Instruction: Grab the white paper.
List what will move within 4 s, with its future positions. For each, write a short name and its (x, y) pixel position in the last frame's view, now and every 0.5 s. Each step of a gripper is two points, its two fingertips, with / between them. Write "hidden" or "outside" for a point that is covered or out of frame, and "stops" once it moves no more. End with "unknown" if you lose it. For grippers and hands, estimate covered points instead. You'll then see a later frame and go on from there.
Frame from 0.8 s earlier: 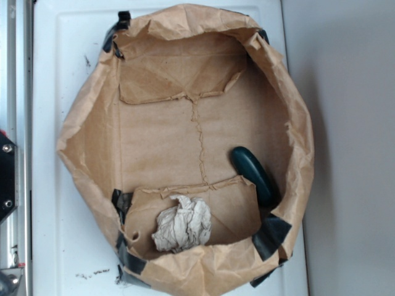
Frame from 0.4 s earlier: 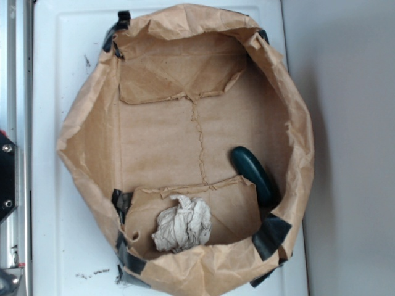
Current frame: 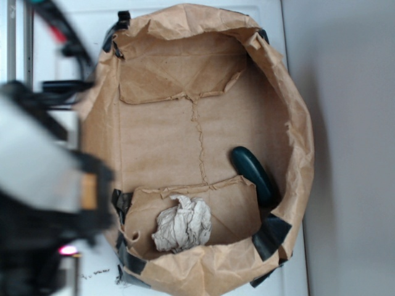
crumpled white paper: (183, 224) (183, 224) (183, 224) (183, 224) (182, 225) (177, 225) (152, 220) (127, 214) (161, 151)
dark green cucumber: (254, 176) (254, 176) (254, 176) (254, 176) (254, 176) (253, 176) (251, 175) (249, 174) (246, 168)
brown paper bag: (190, 150) (190, 150) (190, 150) (190, 150) (189, 150) (186, 150) (180, 148) (174, 147) (184, 150)
black robot gripper: outside outside outside (177, 233)/(174, 195) (179, 237)/(180, 203) (175, 240)/(180, 210) (146, 235)/(152, 205) (116, 230)/(124, 200) (154, 169)/(153, 138)

